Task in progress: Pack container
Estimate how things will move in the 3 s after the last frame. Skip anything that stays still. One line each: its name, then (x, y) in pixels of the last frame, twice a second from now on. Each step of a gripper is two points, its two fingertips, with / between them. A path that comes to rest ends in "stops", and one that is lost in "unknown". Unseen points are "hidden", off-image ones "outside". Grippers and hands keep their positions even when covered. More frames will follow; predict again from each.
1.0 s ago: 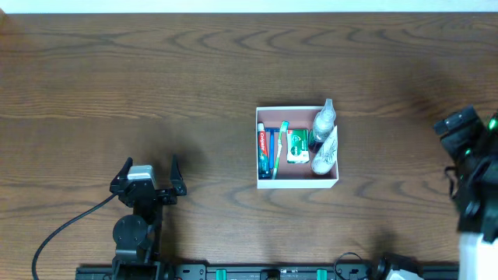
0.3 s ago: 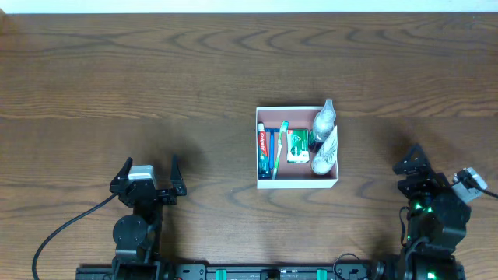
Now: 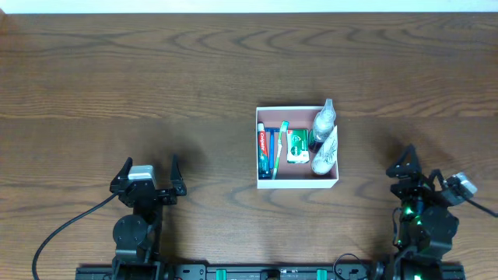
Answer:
robot's right gripper: (410, 147)/(434, 169) (391, 150)/(425, 162) (374, 154)/(415, 158) stops

